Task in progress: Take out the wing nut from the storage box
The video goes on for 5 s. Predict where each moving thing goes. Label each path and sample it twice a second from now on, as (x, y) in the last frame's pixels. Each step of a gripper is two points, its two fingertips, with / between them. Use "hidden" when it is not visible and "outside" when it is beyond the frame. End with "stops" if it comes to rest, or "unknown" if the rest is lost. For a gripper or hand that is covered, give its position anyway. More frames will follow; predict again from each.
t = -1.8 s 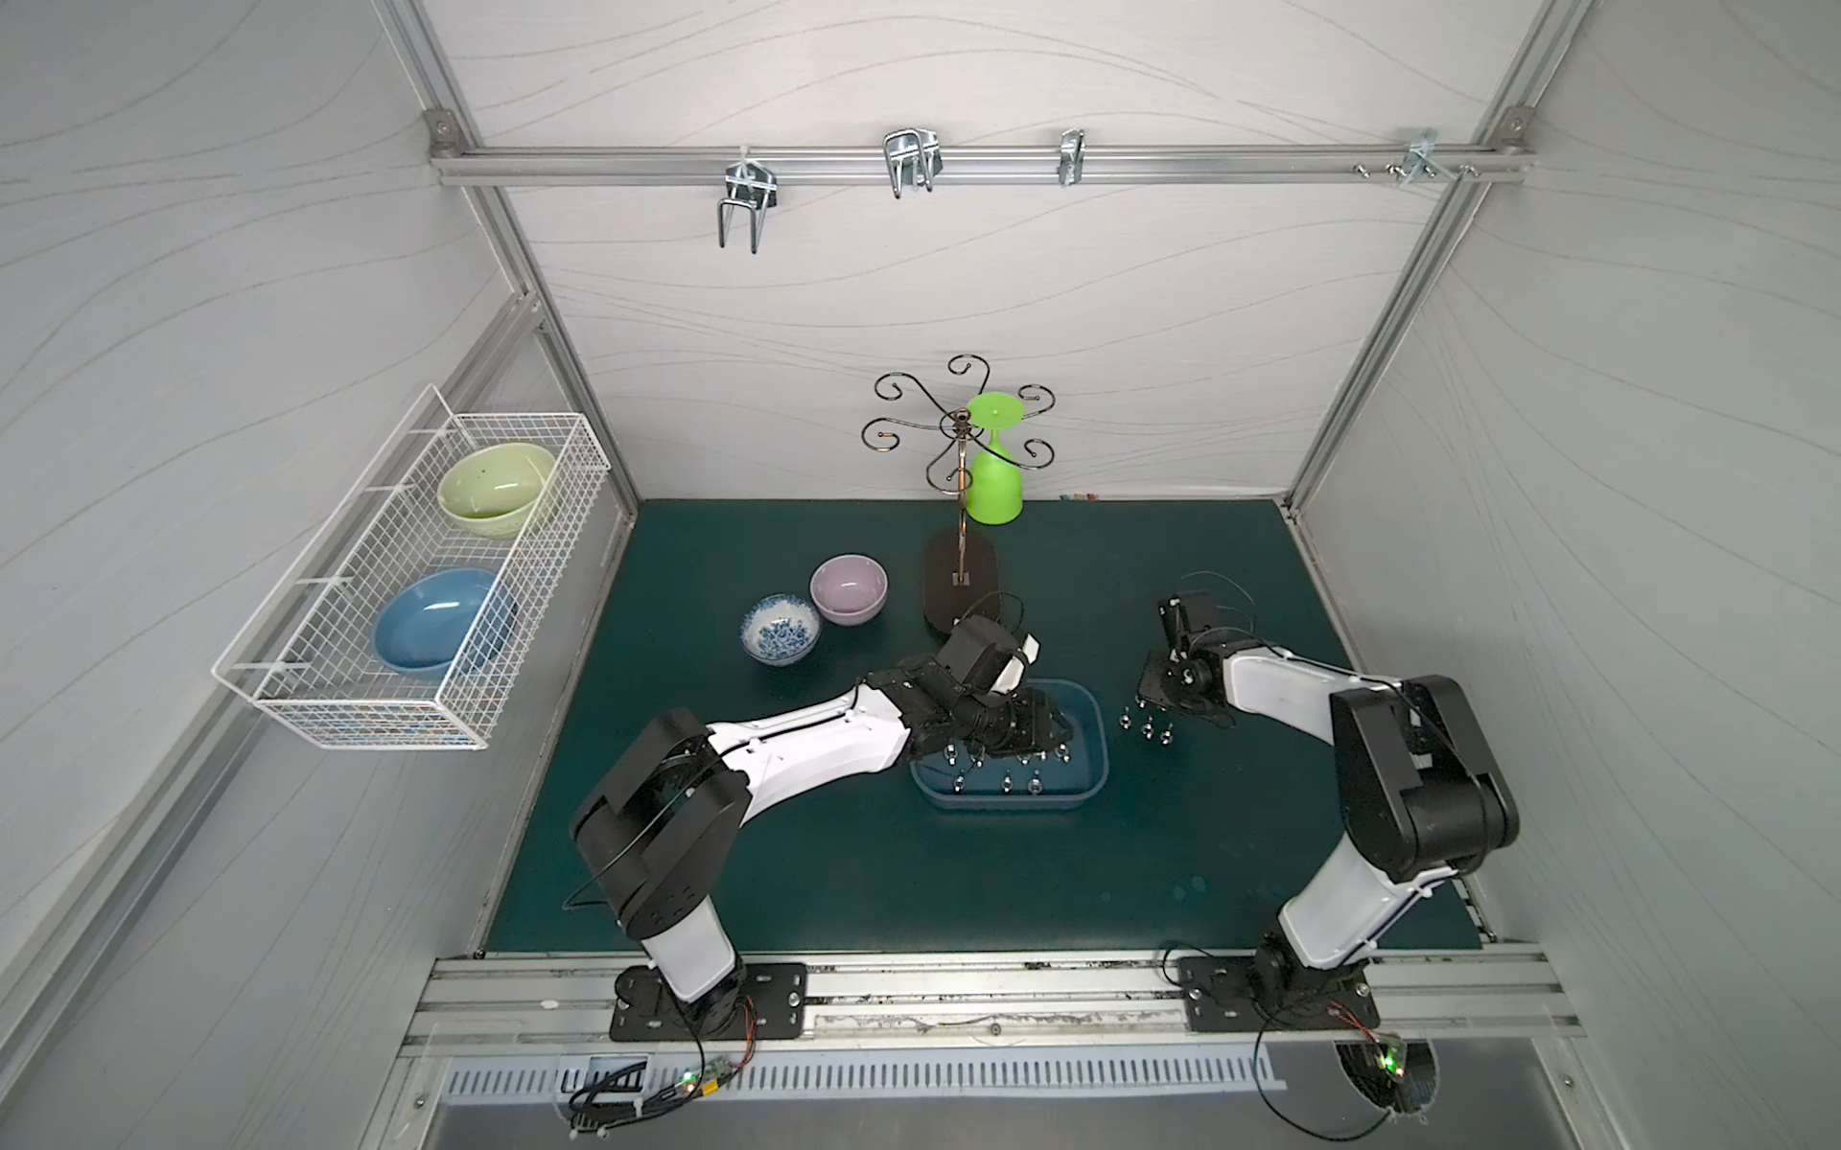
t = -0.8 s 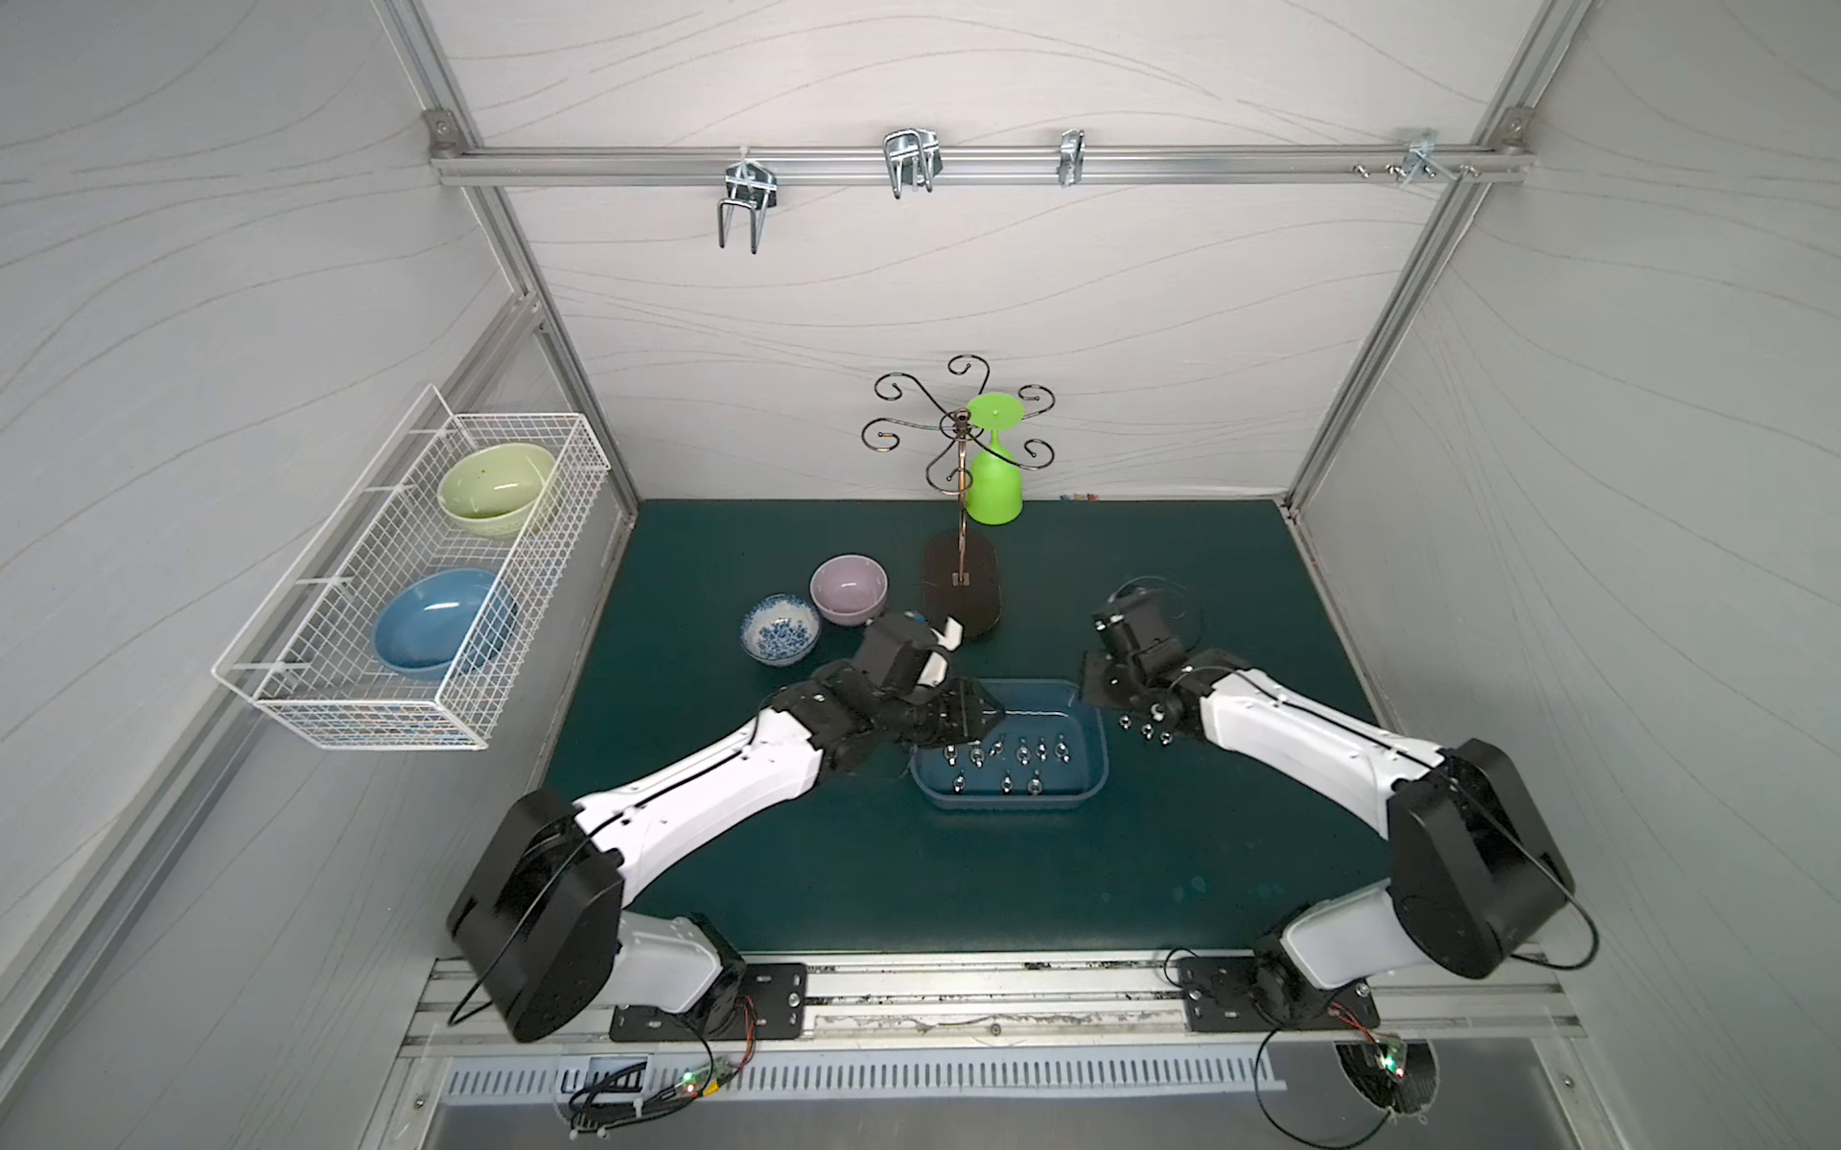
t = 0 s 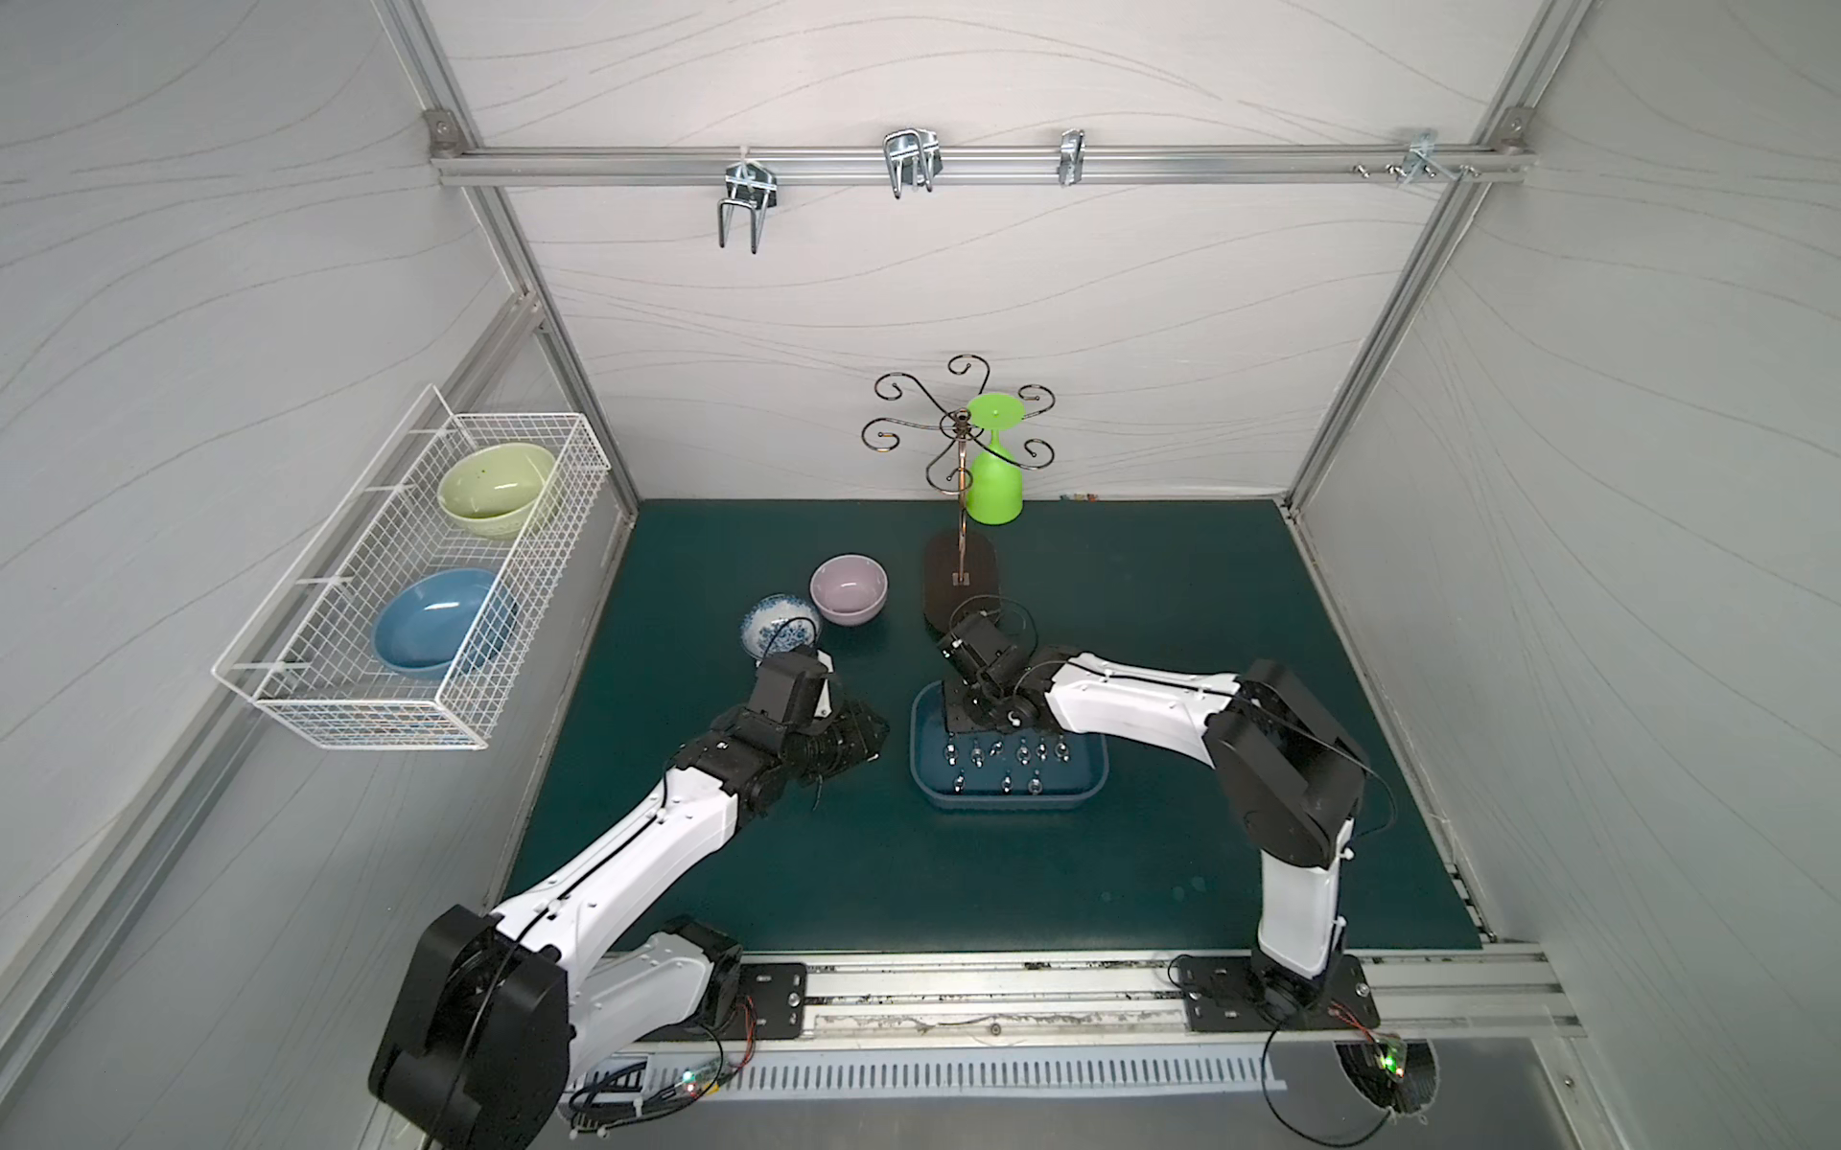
small metal wing nut: (958, 733) (958, 733) (958, 733) (958, 733) (974, 728) (1074, 712) (1166, 705) (1175, 719) (1177, 722) (1177, 722) hidden
left gripper: (880, 750)/(886, 727) (883, 750)/(888, 727) (884, 749)/(890, 726) (886, 748)/(891, 725) (904, 741)/(910, 720) (985, 742)/(991, 722) (1062, 753)/(1068, 733) (1083, 765)/(1089, 745) (1062, 753)/(1068, 733) (1014, 730)/(1020, 710) (880, 750)/(886, 727)
right gripper: (949, 727)/(969, 733) (944, 730)/(965, 736) (944, 731)/(961, 736) (944, 733)/(959, 736) (963, 728)/(977, 731) (1066, 710)/(1079, 716) (1158, 700)/(1170, 709) (1169, 708)/(1180, 720) (1159, 706)/(1172, 718) (1136, 701)/(1151, 713) (961, 759)/(981, 768)

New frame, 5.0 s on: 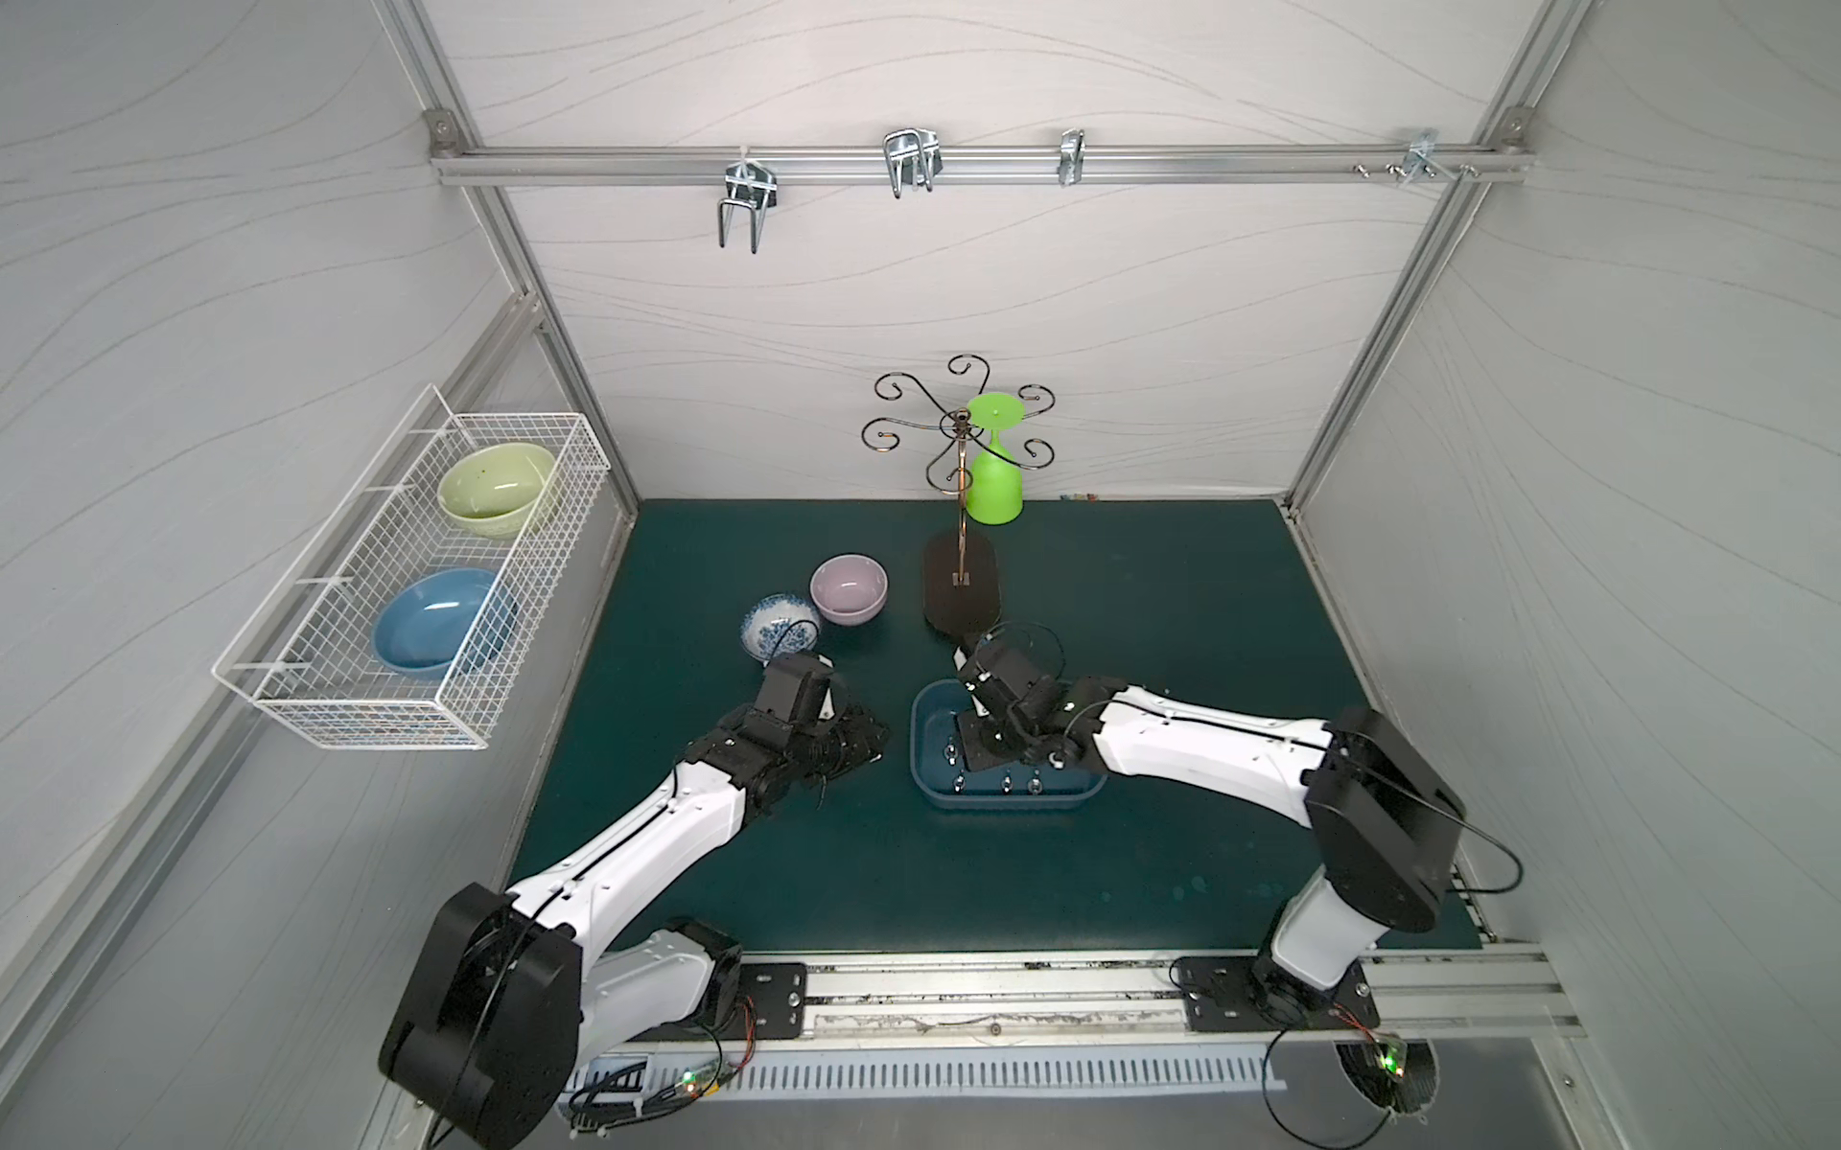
small metal wing nut: (952, 753) (952, 753) (952, 753) (952, 753) (952, 751) (950, 747) (1004, 719) (1079, 692) (1131, 691) (1182, 690) (1182, 690)
left gripper: (880, 750)/(886, 727) (882, 747)/(888, 726) (883, 745)/(889, 724) (883, 745)/(889, 724) (883, 745)/(889, 724) (883, 745)/(889, 724) (919, 736)/(925, 716) (972, 731)/(978, 711) (1014, 739)/(1020, 721) (1056, 747)/(1062, 730) (1056, 747)/(1062, 730)
right gripper: (961, 759)/(981, 768) (946, 759)/(968, 766) (938, 759)/(960, 764) (938, 758)/(957, 761) (938, 754)/(955, 757) (940, 747)/(955, 752) (995, 717)/(1010, 723) (1070, 688)/(1084, 694) (1119, 682)/(1133, 691) (1168, 676)/(1182, 687) (1165, 676)/(1182, 690)

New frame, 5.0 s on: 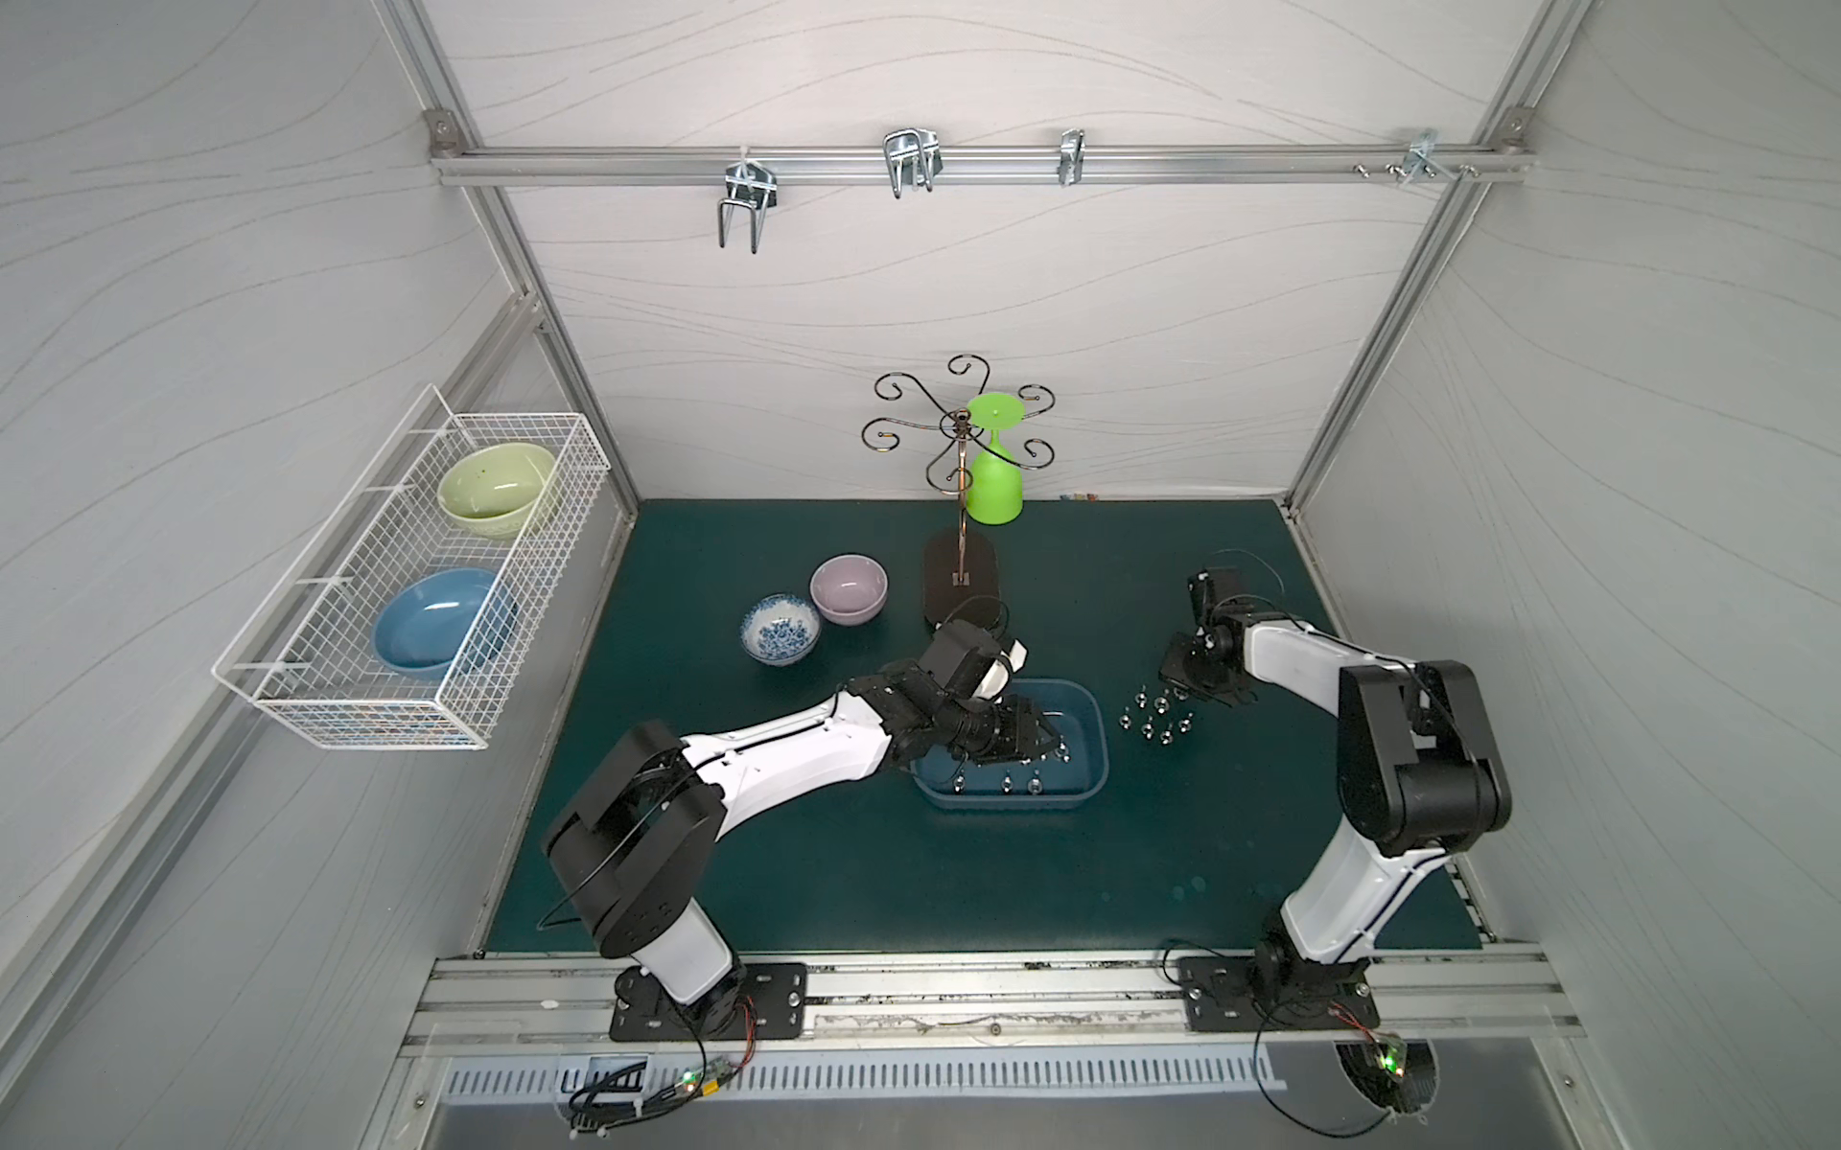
small metal wing nut: hidden hidden (998, 747) (998, 747) (998, 747) (998, 747) (998, 747) (1044, 738) (1102, 726) (1156, 723) (1189, 751)
left gripper: (1056, 747)/(1062, 730) (1056, 747)/(1062, 730) (973, 727)/(979, 708) (918, 729)/(924, 709) (905, 734)/(911, 714) (906, 733)/(912, 713) (906, 735)/(912, 715) (942, 740)/(948, 719) (988, 744)/(994, 724) (1029, 748)/(1034, 729) (1047, 751)/(1053, 734)
right gripper: (1165, 676)/(1182, 690) (1162, 676)/(1182, 690) (1096, 692)/(1114, 702) (1032, 719)/(1051, 726) (996, 738)/(1017, 744) (987, 748)/(1005, 752) (987, 748)/(1002, 751) (1034, 736)/(1048, 742) (1094, 722)/(1107, 730) (1149, 716)/(1161, 728) (1177, 742)/(1191, 753)

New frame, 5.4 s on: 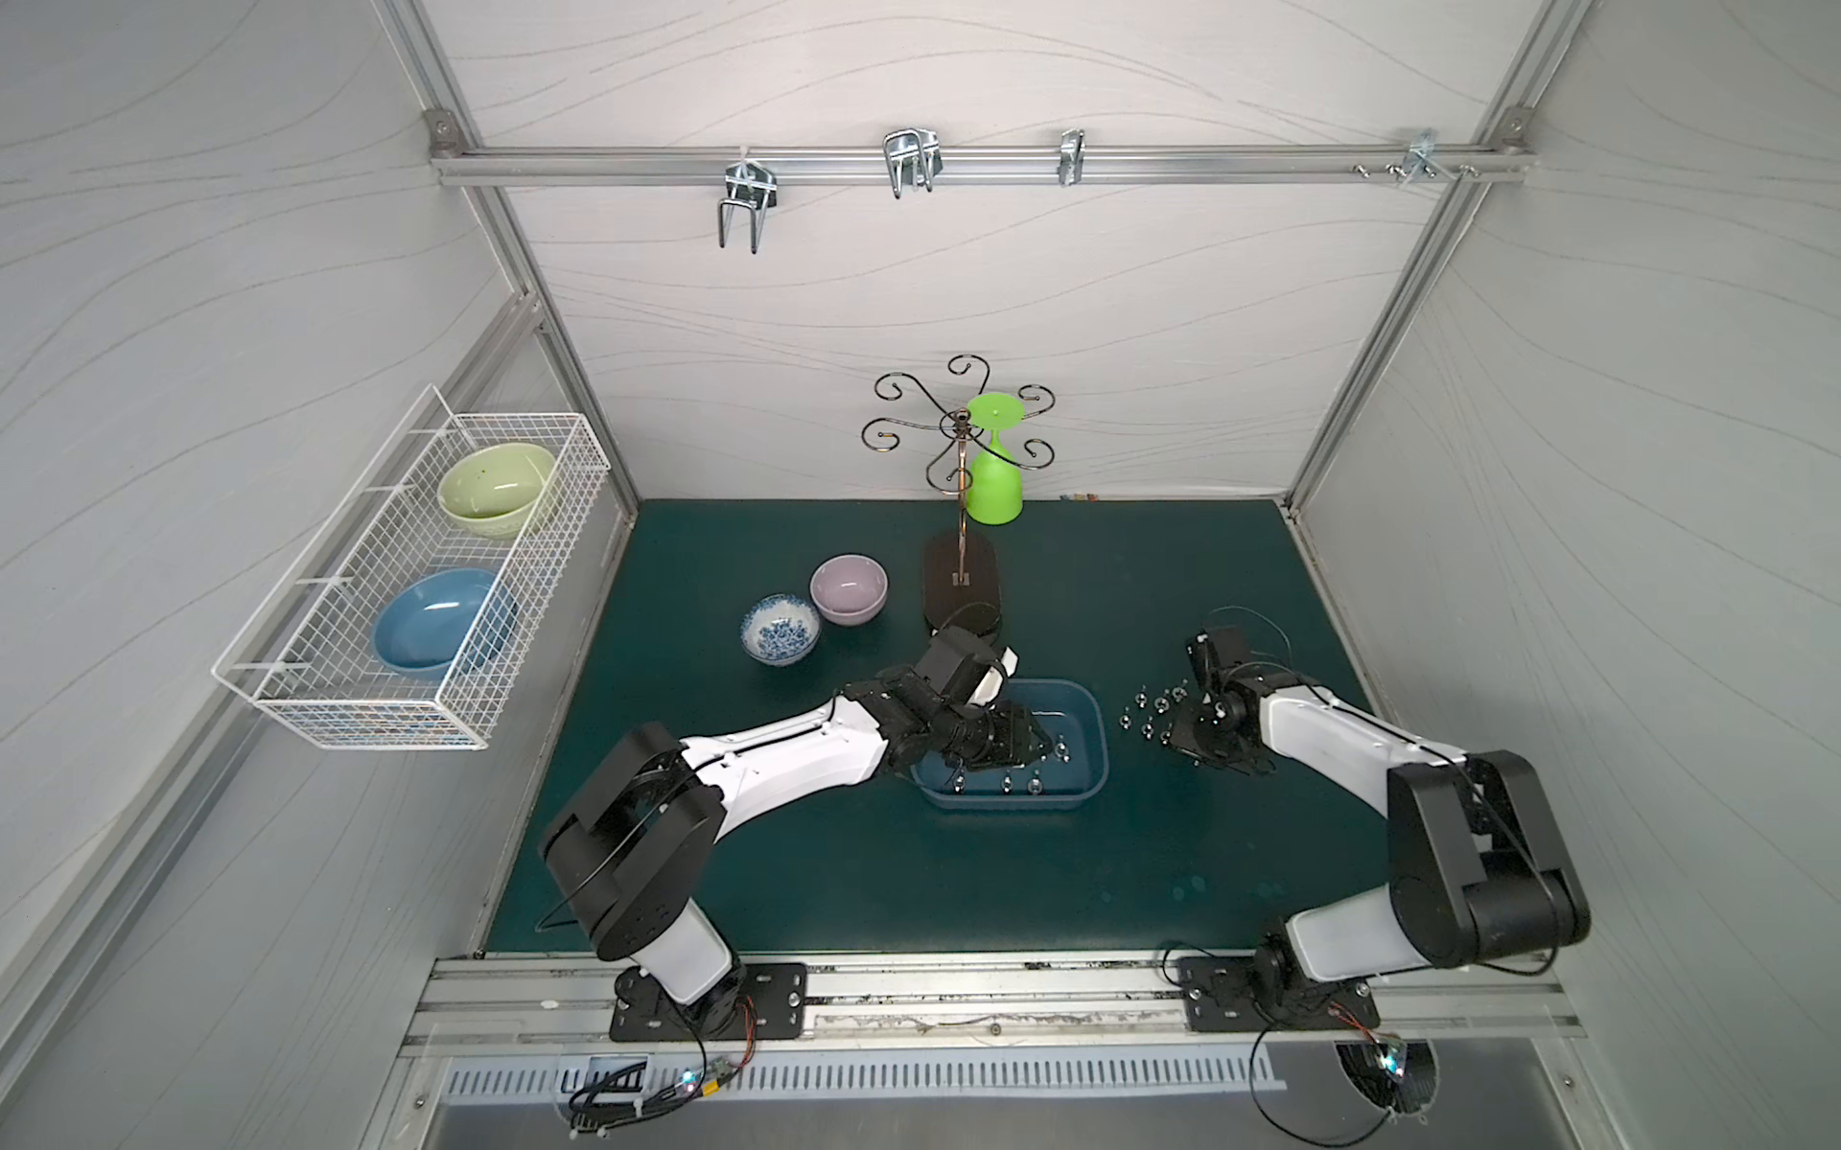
left gripper: (1047, 753)/(1053, 736) (1047, 753)/(1053, 736) (1044, 756)/(1050, 739) (938, 696)/(944, 676) (935, 693)/(950, 677) (930, 695)/(953, 683) (920, 719)/(941, 707) (912, 756)/(923, 739) (923, 791)/(935, 773) (919, 796)/(931, 780) (915, 801)/(927, 786)
right gripper: (1177, 742)/(1194, 753) (1174, 742)/(1194, 753) (1174, 739)/(1194, 753) (1116, 707)/(1133, 719) (1121, 790)/(1133, 805) (1119, 849)/(1128, 866) (1093, 808)/(1102, 825) (1090, 785)/(1099, 802) (1085, 750)/(1093, 768) (1081, 734)/(1090, 751) (1078, 718)/(1087, 735)

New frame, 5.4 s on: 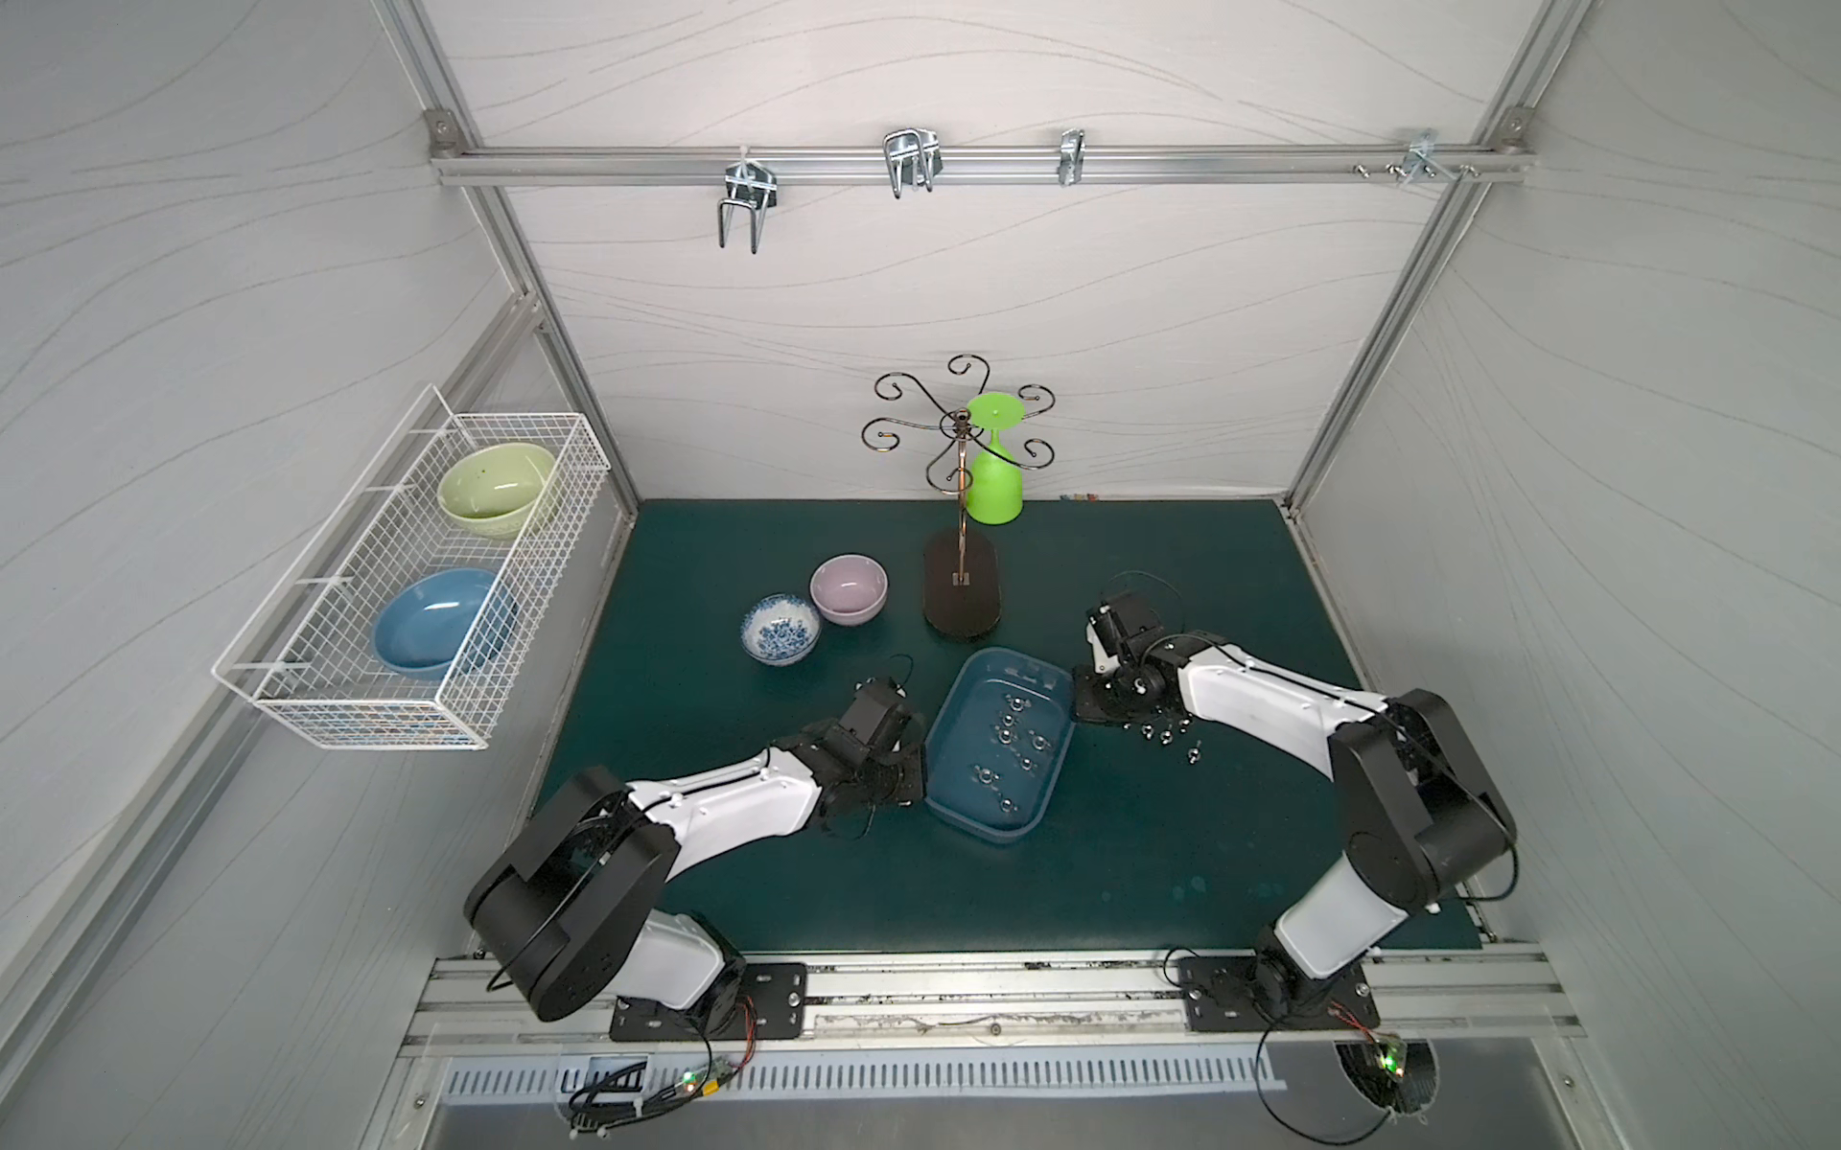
blue plastic storage box: (1001, 745) (994, 742) (983, 744) (948, 756) (913, 773) (906, 776) (906, 776) (911, 765) (920, 746) stops
left gripper: (912, 805)/(923, 791) (910, 834)/(923, 819) (877, 860)/(891, 846) (852, 825)/(865, 807) (842, 765)/(854, 745) (825, 720)/(841, 703) (820, 710)/(838, 693) (829, 707)/(846, 690) (839, 702)/(856, 685) (881, 662)/(899, 651) (894, 668)/(914, 660)
right gripper: (1076, 704)/(1085, 722) (1057, 702)/(1068, 719) (1034, 690)/(1046, 707) (999, 697)/(1012, 714) (974, 715)/(988, 732) (930, 857)/(952, 876) (881, 932)/(907, 950) (908, 903)/(932, 921) (979, 860)/(999, 880) (1030, 831)/(1047, 848) (1059, 831)/(1074, 848)

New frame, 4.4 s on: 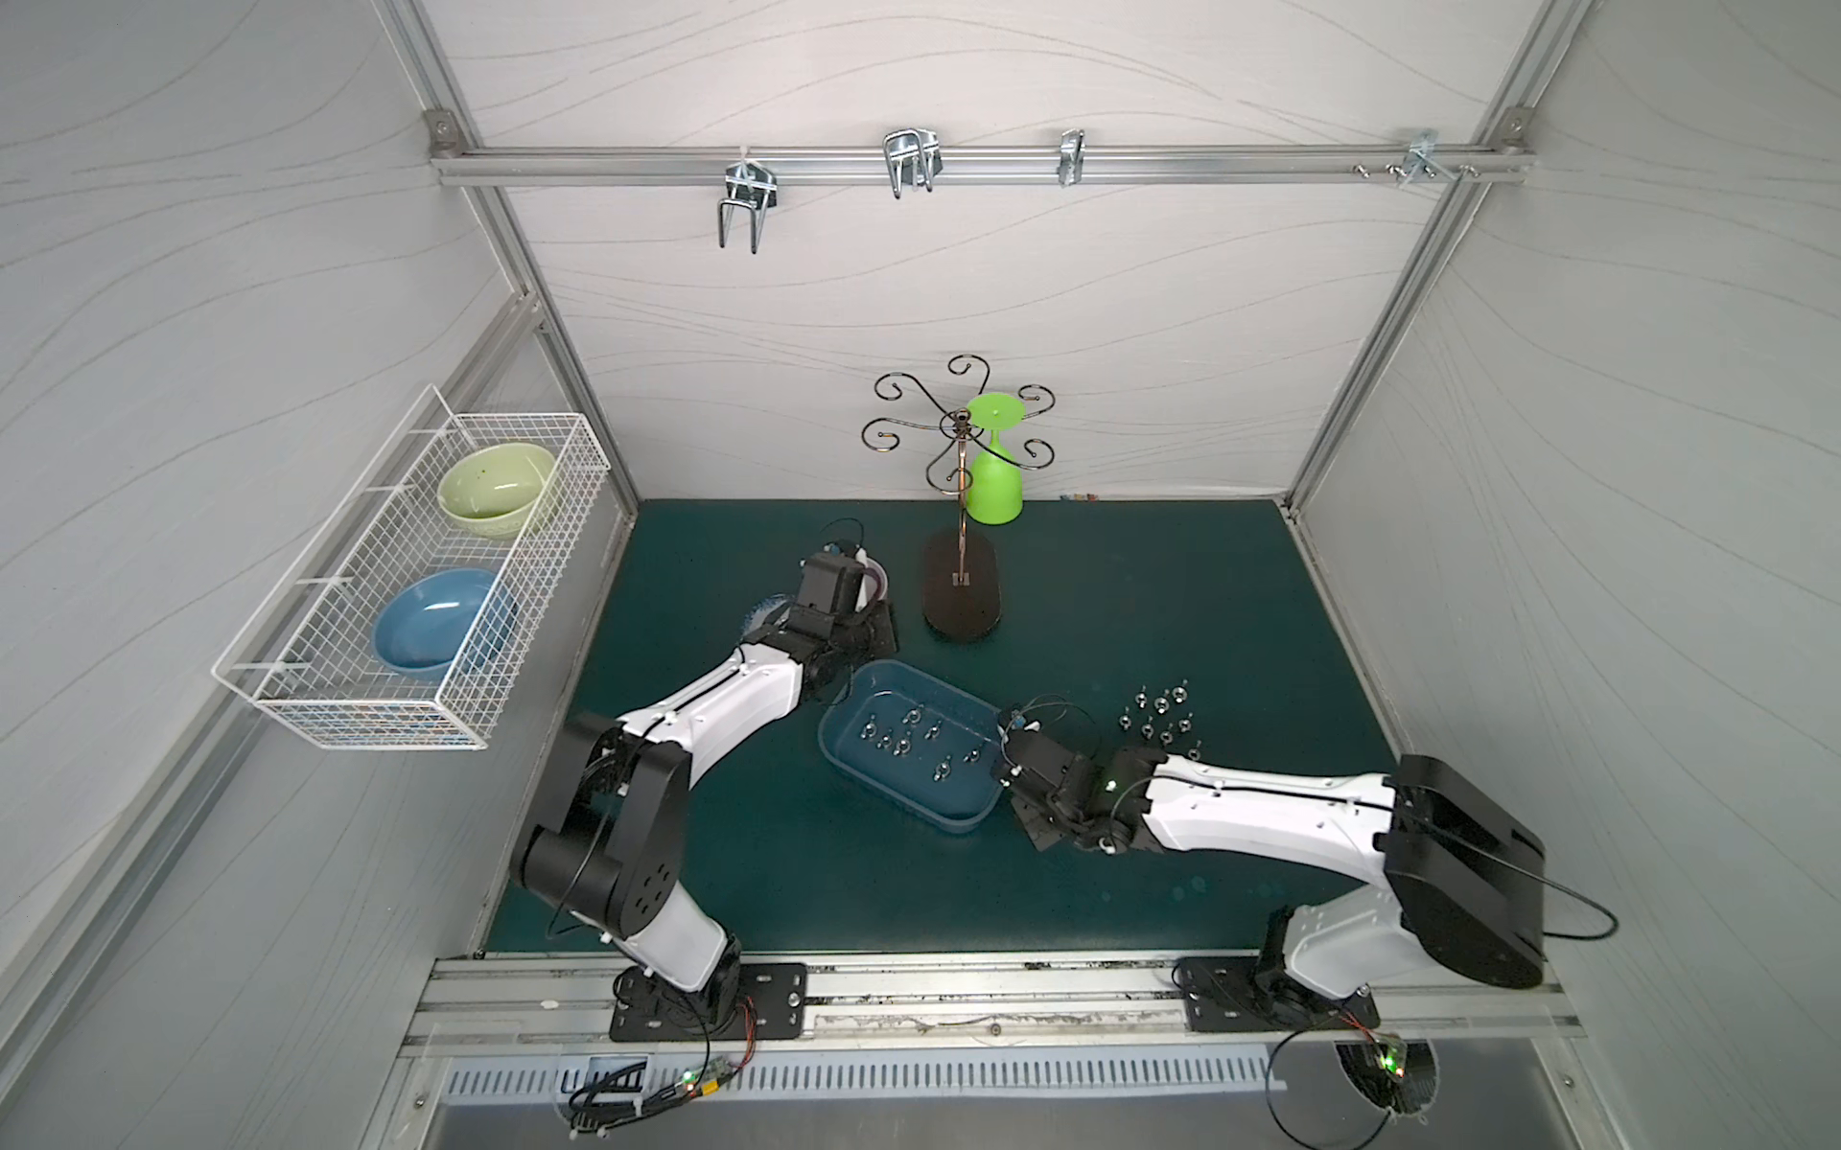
blue plastic storage box: (920, 745) (920, 745) (920, 745) (921, 746) (923, 753) (930, 766) (956, 798) (969, 814) (969, 814) (977, 794) (987, 770)
left gripper: (877, 661)/(895, 650) (895, 667)/(915, 658) (892, 673)/(912, 664) (888, 677)/(908, 669) (880, 688)/(901, 680) (874, 707)/(894, 698) (877, 743)/(897, 733) (873, 758)/(893, 747) (842, 798)/(860, 784) (855, 797)/(869, 780) (880, 779)/(892, 759)
right gripper: (1024, 831)/(1041, 848) (1056, 831)/(1070, 848) (1073, 831)/(1087, 848) (1088, 837)/(1105, 854) (1092, 839)/(1109, 856) (1083, 874)/(1100, 893) (1052, 925)/(1071, 945) (1030, 952)/(1050, 972) (1005, 937)/(1025, 958) (1001, 908)/(1020, 929) (1004, 880)/(1021, 900)

